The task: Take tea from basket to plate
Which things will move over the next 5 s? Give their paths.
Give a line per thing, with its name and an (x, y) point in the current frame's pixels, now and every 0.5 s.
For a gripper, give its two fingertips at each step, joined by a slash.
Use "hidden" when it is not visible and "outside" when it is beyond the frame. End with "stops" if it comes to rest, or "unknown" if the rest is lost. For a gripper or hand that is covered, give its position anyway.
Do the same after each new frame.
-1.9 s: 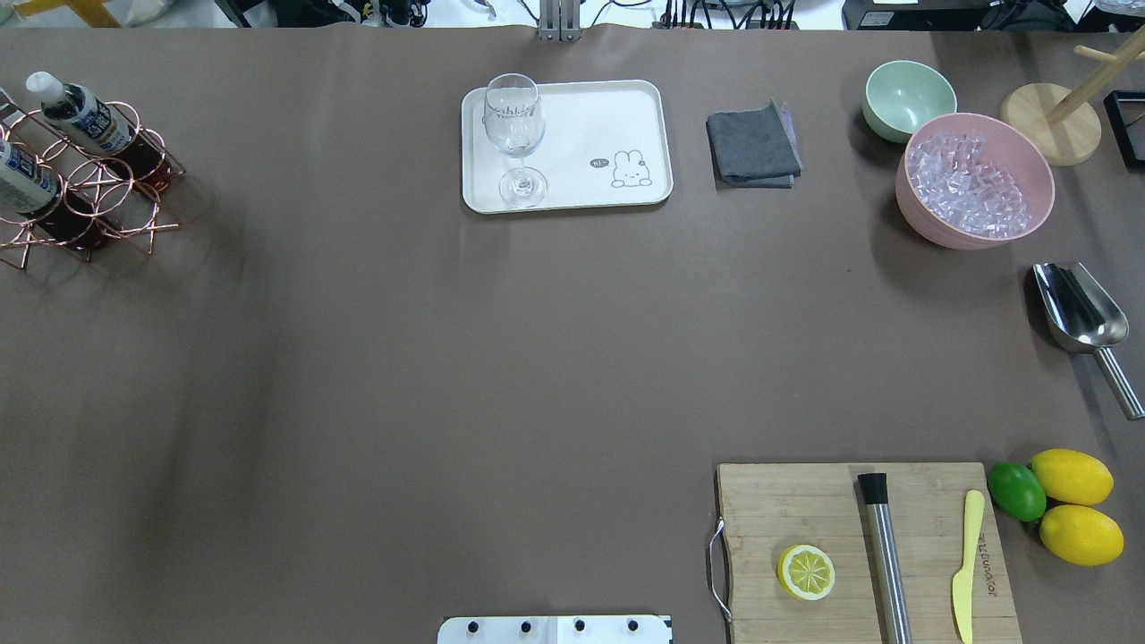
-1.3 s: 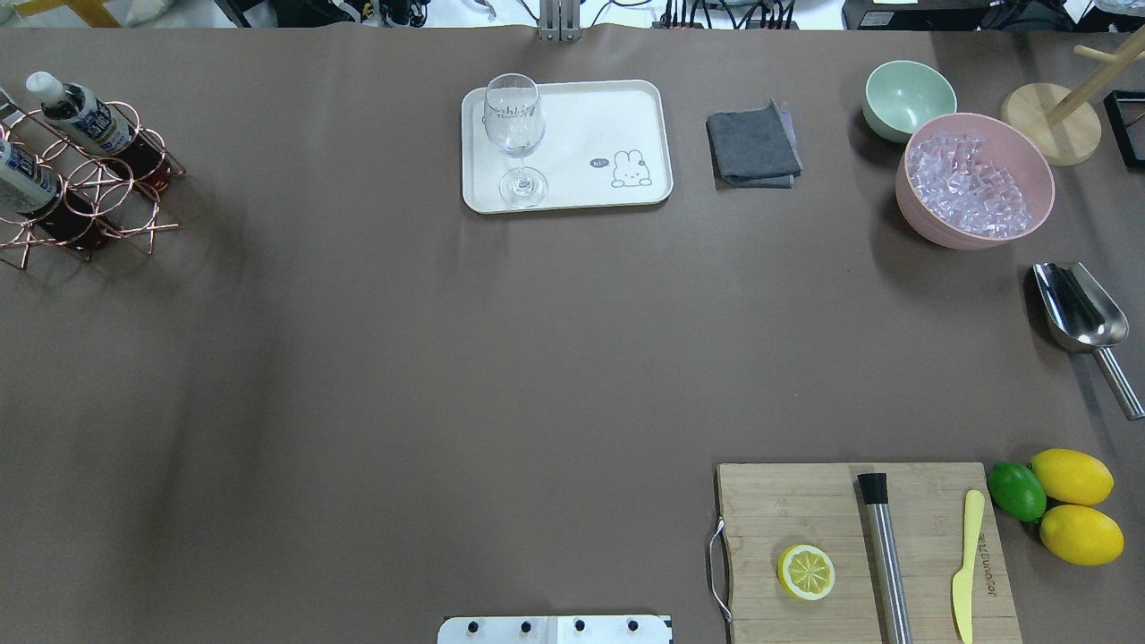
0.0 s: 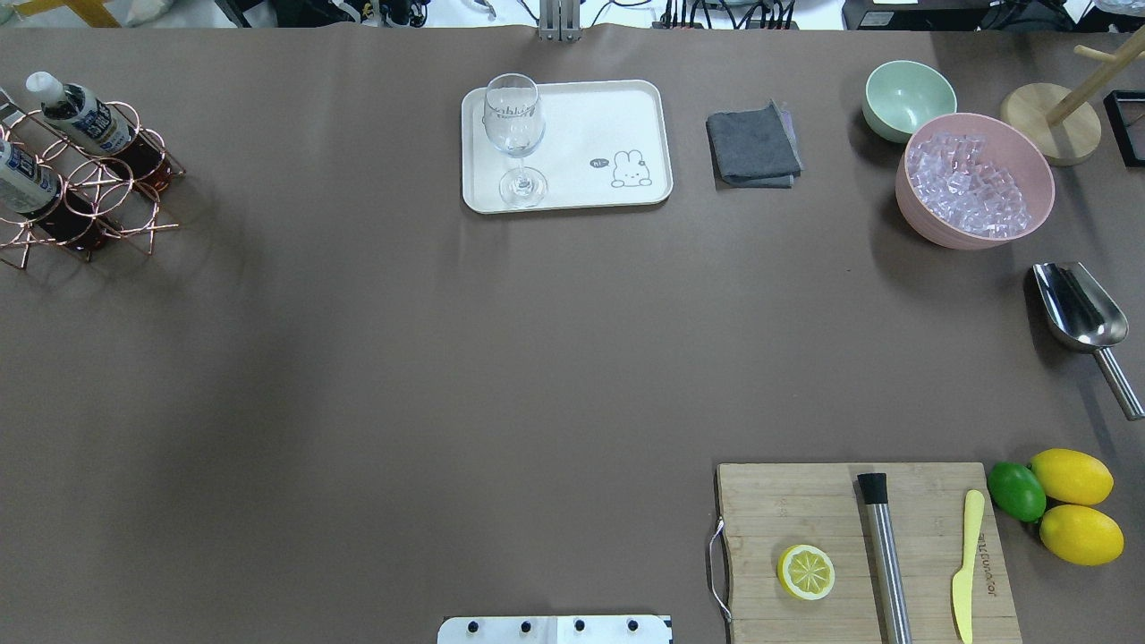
robot's right gripper: outside outside outside outside (1116, 202)/outside (1101, 198)/outside (1118, 209)/outside stops

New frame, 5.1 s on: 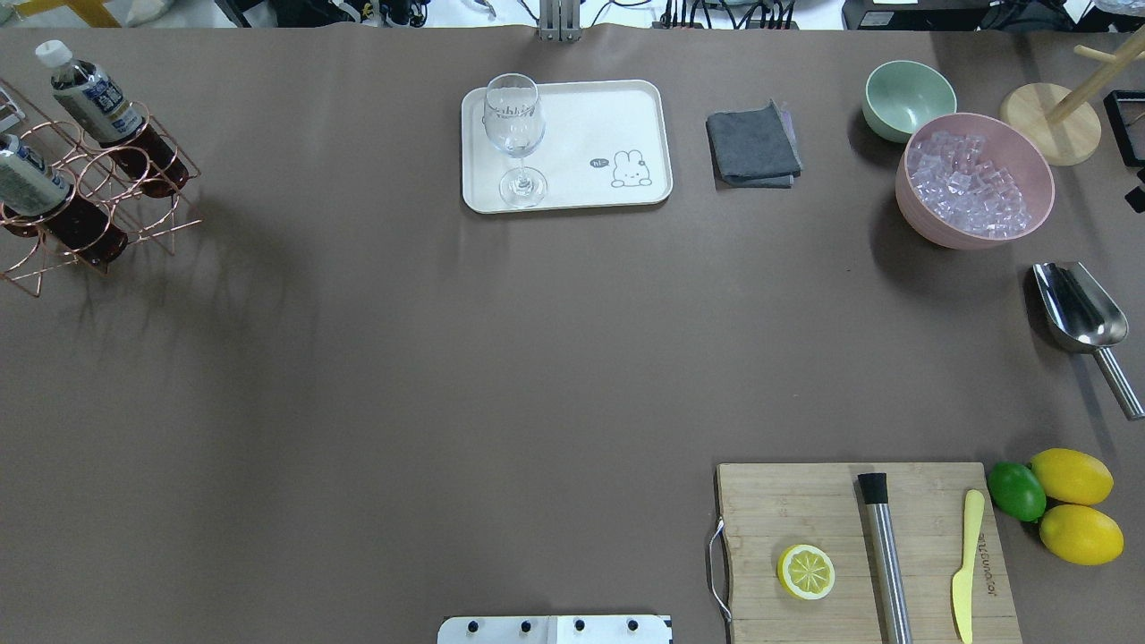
copper wire bottle basket: (68, 191) (95, 169) (121, 146) (192, 160) (245, 210) (345, 221) (358, 253) (472, 267) (486, 280) (498, 328) (545, 310)
tea bottle with white cap: (116, 122) (159, 111) (203, 100) (278, 114) (327, 154) (407, 143) (432, 193) (522, 193) (544, 215) (564, 266) (604, 239)
tea bottle with white cap: (45, 193) (76, 176) (107, 159) (177, 172) (233, 222) (340, 232) (357, 271) (466, 290) (487, 301) (502, 350) (547, 332)
tea bottle with white cap: (4, 190) (30, 143) (57, 97) (131, 92) (163, 155) (257, 178) (273, 208) (379, 245) (396, 243) (409, 293) (454, 277)
robot's left gripper: outside outside outside (78, 11)/(74, 33) (155, 46)/(155, 66) (231, 80)/(234, 101) (308, 120)/(314, 141) (377, 161)/(384, 181) (456, 180)/(463, 199) (500, 206)/(508, 227) (517, 222)/(524, 242)
robot's right gripper: (1121, 206)/outside (1128, 204)/outside outside outside outside outside outside outside outside outside (1117, 143)/outside

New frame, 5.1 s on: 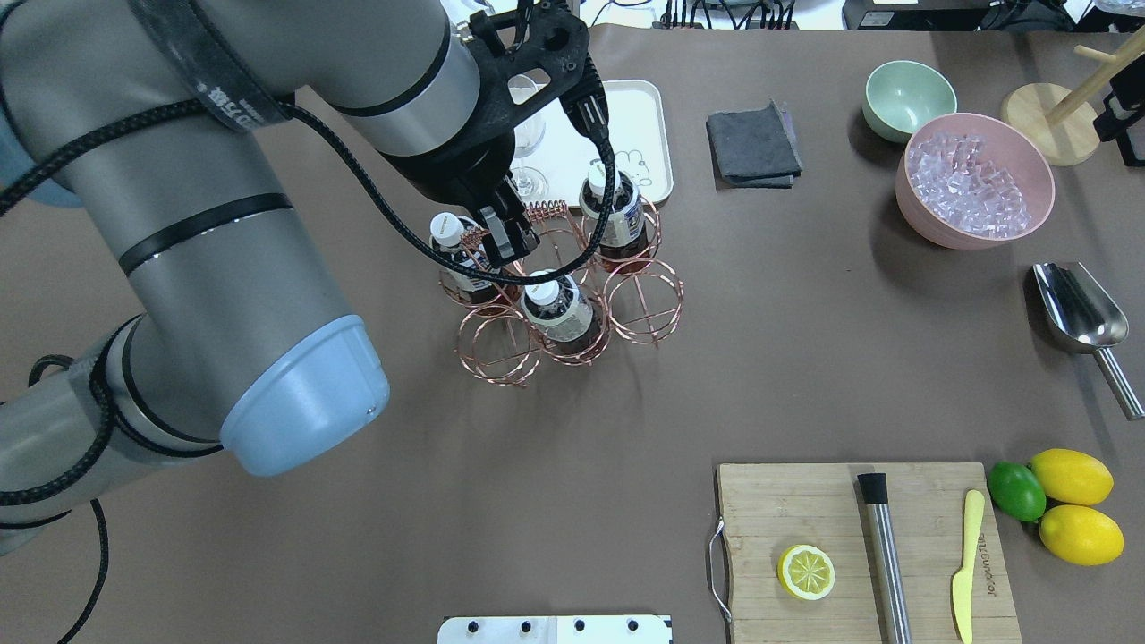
copper wire bottle basket: (562, 293) (535, 391) (577, 377) (598, 367) stops
tea bottle with white cap: (617, 218) (609, 334) (644, 325) (661, 318) stops
tea bottle with white cap: (564, 315) (535, 414) (574, 410) (590, 408) stops
tea bottle with white cap: (470, 261) (451, 347) (485, 346) (500, 342) stops
robot's left gripper: (522, 229)/(529, 250) (544, 268)/(551, 290) (563, 312)/(568, 334) (561, 319)/(567, 342) stops
robot's right gripper: (1096, 139)/outside (1024, 137)/(1115, 140) (957, 151)/(1048, 160) (917, 163)/(1006, 173) (857, 170)/(942, 181) (758, 155)/(842, 179) (677, 155)/(763, 180) (636, 198)/(720, 216) (627, 229)/(710, 243) (613, 249)/(696, 265) (602, 271)/(685, 288)

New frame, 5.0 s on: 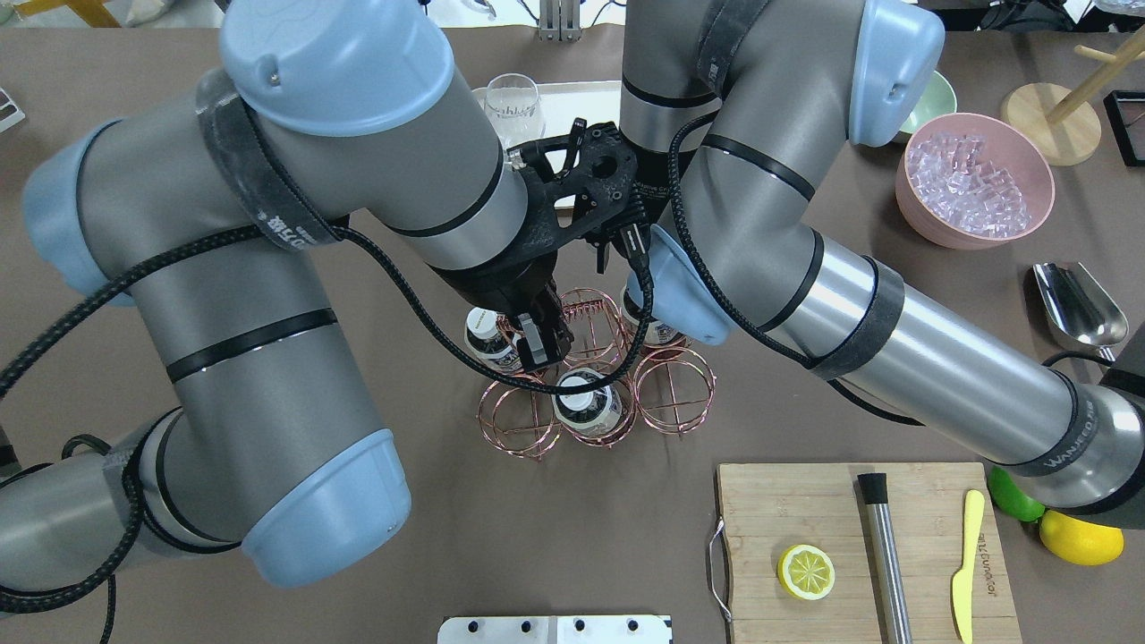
tea bottle with white cap: (657, 311) (657, 311) (657, 311) (657, 311) (657, 311) (657, 311) (655, 311) (654, 310) (651, 309) (643, 303) (635, 297)
robot's left gripper: (558, 324)/(563, 346) (558, 325)/(563, 346) (558, 325)/(563, 346) (556, 325)/(562, 347) (556, 325)/(561, 347) (555, 326)/(561, 347) (555, 326)/(560, 348) (555, 326)/(560, 348) (554, 327)/(559, 348) (548, 325)/(554, 347) (520, 325)/(524, 347)
robot's right gripper: (602, 270)/(685, 288) (607, 279)/(680, 295) (603, 290)/(668, 307) (609, 294)/(670, 310) (618, 296)/(674, 311) (621, 296)/(669, 309) (624, 296)/(665, 307) (628, 297)/(659, 305) (622, 296)/(653, 304) (613, 295)/(644, 304) (607, 294)/(639, 304)

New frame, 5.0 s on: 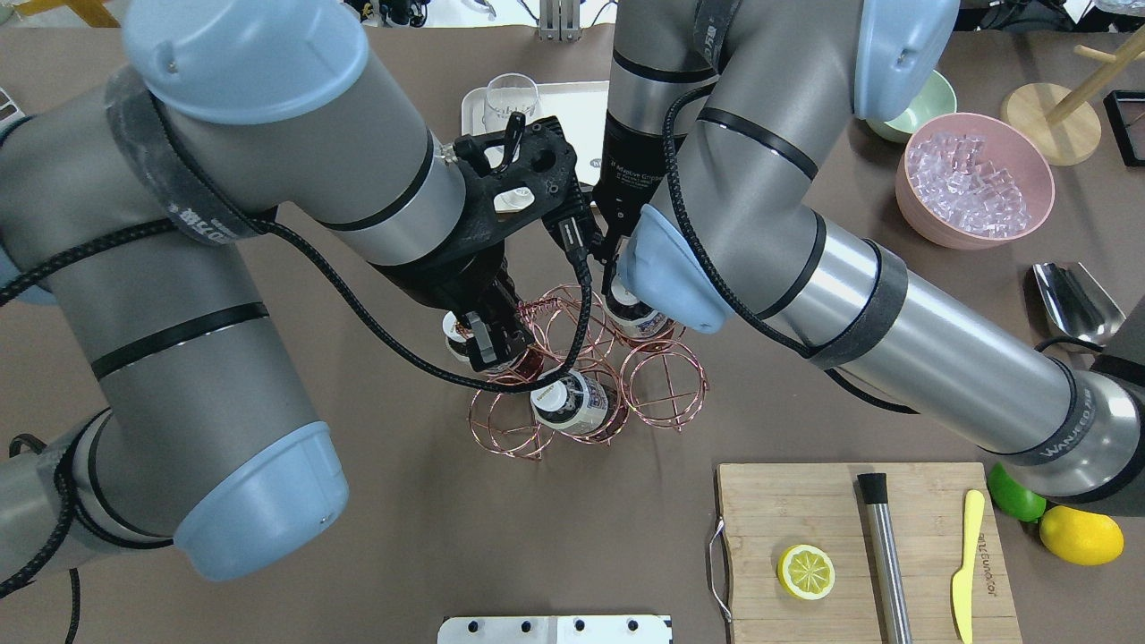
copper wire bottle basket: (583, 363) (583, 362) (582, 361) (581, 359) (581, 358) (580, 357) (578, 355) (564, 344) (537, 325) (440, 293) (301, 255)
tea bottle with white cap: (635, 297) (636, 292) (638, 287) (638, 282) (630, 260) (622, 238) (638, 186) (682, 147) (727, 124) (740, 98) (714, 73)
tea bottle with white cap: (574, 402) (574, 402) (573, 401) (572, 401) (572, 399) (571, 398) (569, 396) (554, 385) (525, 366) (425, 331) (280, 287)
tea bottle with white cap: (487, 343) (486, 344) (485, 345) (485, 345) (483, 345) (482, 345) (480, 344) (463, 334) (437, 317) (347, 272) (212, 216)
robot's left gripper: (520, 325)/(525, 347) (514, 323)/(519, 345) (509, 324)/(514, 346) (508, 326)/(513, 347) (507, 326)/(512, 348) (500, 317)/(505, 339) (499, 317)/(504, 339) (491, 305)/(496, 327) (461, 271)/(466, 292) (355, 212)/(357, 232) (194, 146)/(192, 166)
robot's right gripper: (607, 294)/(639, 304) (622, 279)/(654, 290) (626, 263)/(658, 275) (614, 259)/(646, 271) (609, 238)/(642, 252) (595, 203)/(629, 220) (613, 141)/(647, 162) (679, 90)/(713, 112) (740, 83)/(775, 97) (752, 62)/(783, 67) (726, 29)/(754, 32)

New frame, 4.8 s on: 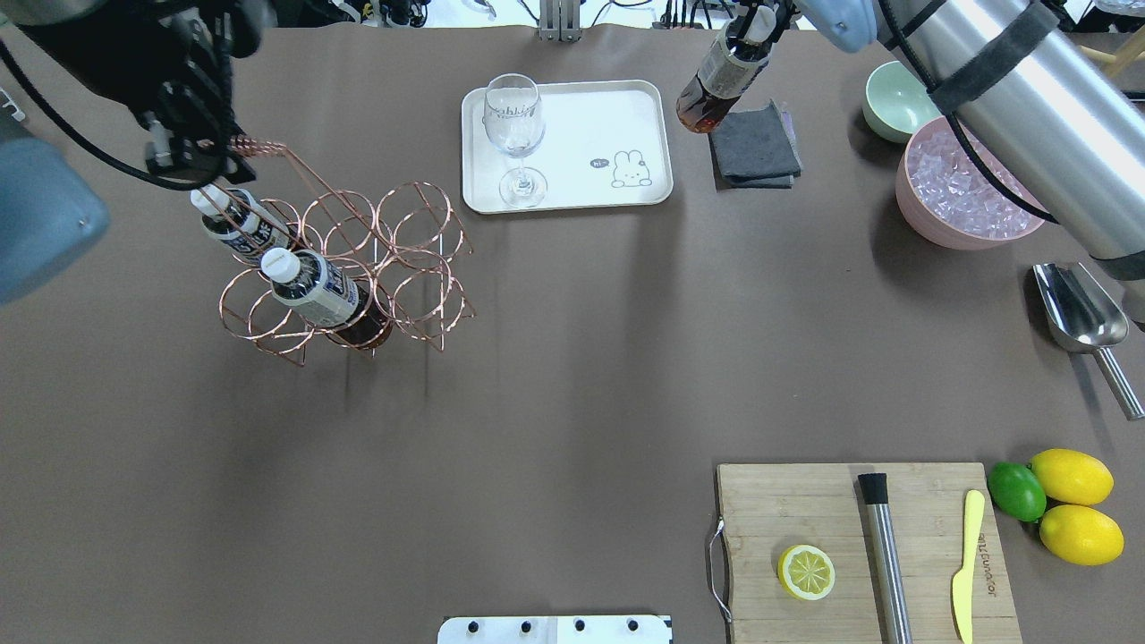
copper wire bottle basket: (345, 265) (198, 232) (131, 186) (85, 175) (75, 145) (76, 143) (79, 145) (87, 151) stops
tea bottle with white cap: (725, 75) (688, 67) (665, 68) (642, 85) (630, 105) stops
tea bottle with white cap: (329, 299) (167, 261) (93, 212) (46, 191) (39, 162) (37, 157) (44, 158) (52, 163) stops
tea bottle with white cap: (256, 231) (110, 181) (36, 151) (5, 138) hidden (1, 107) (4, 107) (15, 102) stops
robot's left gripper: (250, 166)/(249, 186) (63, 116)/(55, 135) outside outside outside outside outside outside outside outside outside
robot's right gripper: (736, 38)/(764, 41) (693, 29)/(720, 30) (666, 29)/(692, 28) (642, 41)/(668, 38) (626, 65)/(652, 61) (622, 68)/(648, 63) (617, 64)/(654, 57) (603, 59)/(670, 46) (636, 12)/(706, 1) outside (973, 81)/(1048, 61)

